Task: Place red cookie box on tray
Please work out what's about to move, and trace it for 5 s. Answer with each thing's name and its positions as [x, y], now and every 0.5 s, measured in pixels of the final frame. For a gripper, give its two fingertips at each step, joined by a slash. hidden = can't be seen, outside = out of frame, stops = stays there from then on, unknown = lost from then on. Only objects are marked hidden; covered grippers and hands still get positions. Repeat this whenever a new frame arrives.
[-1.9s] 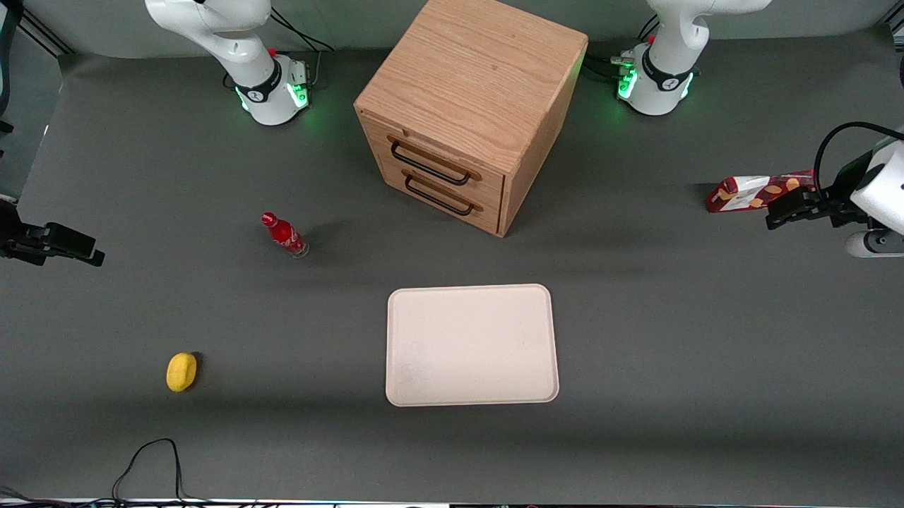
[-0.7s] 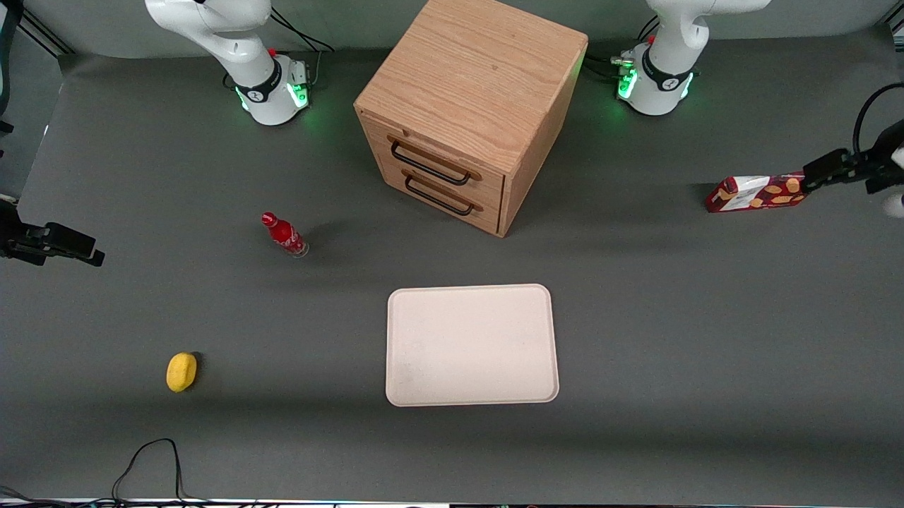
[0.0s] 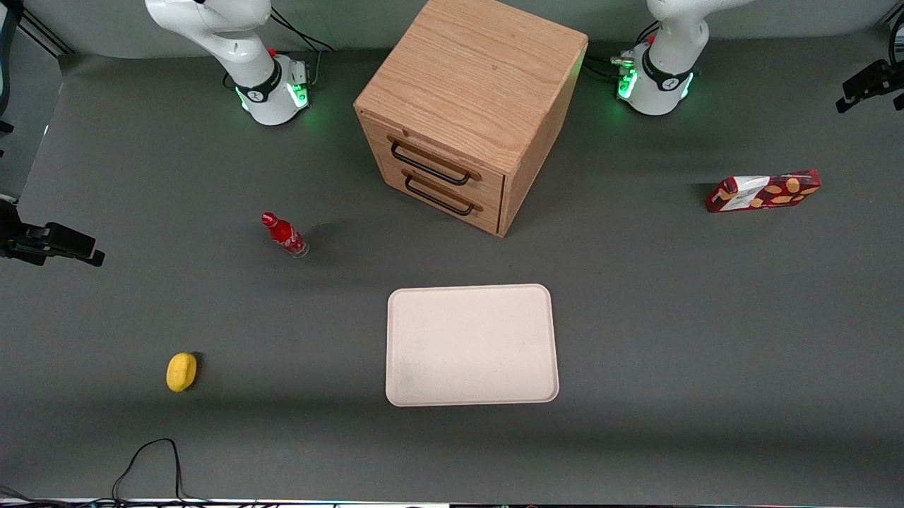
red cookie box: [763, 192] [763, 192] [763, 192] [763, 192] [763, 192] [763, 192] [763, 192] [763, 192] [763, 192] [776, 191] [788, 190]
gripper: [840, 109]/[895, 106] [850, 90]/[895, 74] [860, 101]/[876, 61] [877, 114]/[870, 71] [828, 153]/[821, 116] [814, 176]/[805, 141] [798, 195]/[790, 161] [785, 204]/[777, 171] [781, 204]/[773, 172] [773, 193]/[772, 186] [774, 190]/[774, 189]

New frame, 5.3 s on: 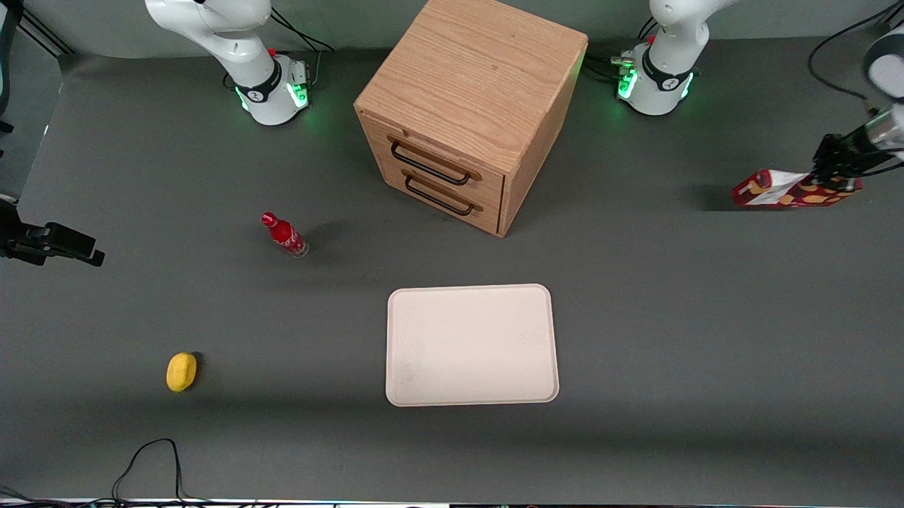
red cookie box: [797, 189] [875, 151] [896, 149] [860, 191] [750, 257] [647, 273] [581, 267] [556, 284] [542, 317] [539, 331] [538, 333]
gripper: [805, 183]/[805, 182] [900, 138]/[899, 137] outside [876, 184]/[876, 183] [745, 268]/[746, 267] [649, 271]/[650, 270] [569, 262]/[571, 262] [557, 280]/[558, 280] [542, 321]/[543, 321] [540, 333]/[541, 333] [536, 338]/[554, 338]

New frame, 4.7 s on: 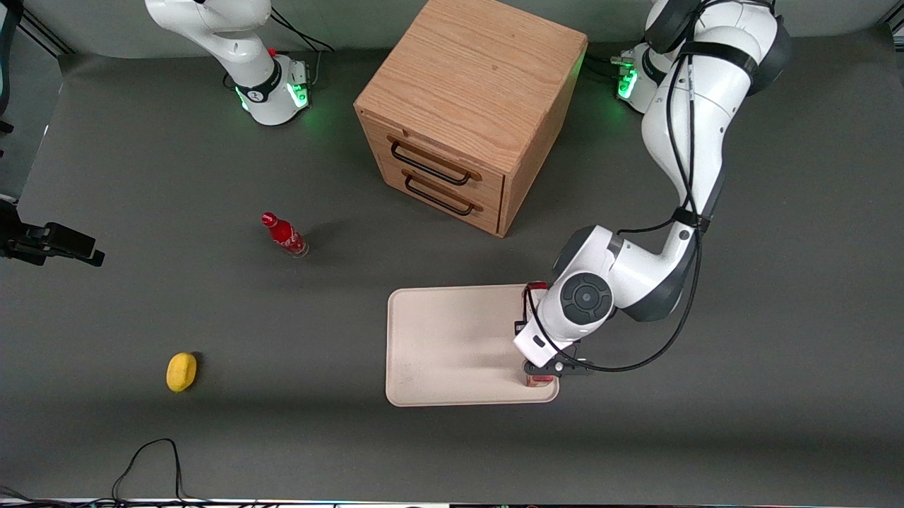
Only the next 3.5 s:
gripper: [539, 334]/[540, 334] [534, 336]/[564, 334] [554, 293]/[604, 286] [608, 250]/[664, 237] [710, 222]/[769, 210] [744, 222]/[802, 209] [789, 214]/[847, 205] [781, 215]/[838, 207]

